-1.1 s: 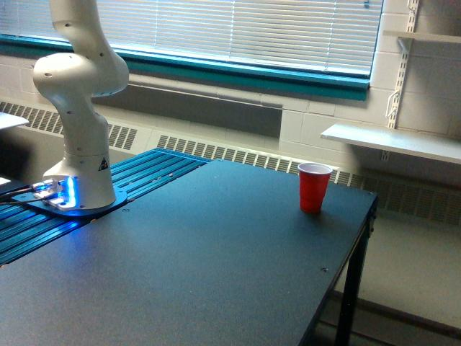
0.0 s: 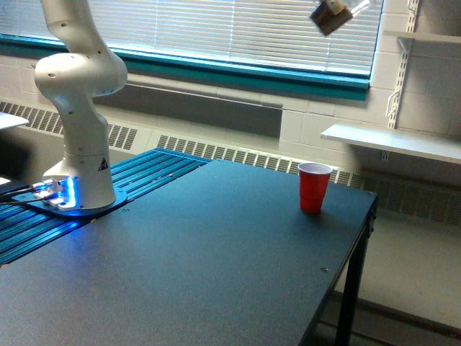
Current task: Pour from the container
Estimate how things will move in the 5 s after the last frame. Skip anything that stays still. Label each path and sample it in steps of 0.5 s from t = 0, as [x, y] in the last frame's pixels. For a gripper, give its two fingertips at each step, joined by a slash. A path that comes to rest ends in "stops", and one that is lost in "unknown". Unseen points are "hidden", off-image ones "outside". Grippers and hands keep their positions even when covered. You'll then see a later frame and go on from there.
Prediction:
clear plastic cup: [340, 8] [323, 29] [306, 51] [294, 68] [291, 81] [290, 94] [291, 103] [290, 110] [294, 117] [294, 121] [294, 126]
brown beans: [331, 18] [313, 40] [296, 61] [283, 79] [280, 91] [280, 103] [281, 112] [281, 119] [285, 125] [285, 128] [285, 133]
gripper: [339, 13]/[338, 13] [316, 37]/[316, 37] [298, 62]/[297, 62] [289, 76]/[289, 76] [286, 90]/[285, 89] [286, 102]/[285, 102] [287, 110]/[286, 110] [286, 117]/[285, 116] [289, 121]/[288, 121] [289, 126]/[288, 125] [289, 130]/[288, 130]

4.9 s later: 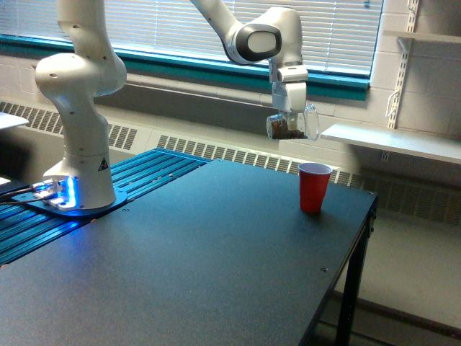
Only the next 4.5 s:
brown beans: [285, 132] [286, 136] [287, 138] [287, 139] [290, 141] [290, 140] [290, 138] [300, 143] [311, 151] hidden

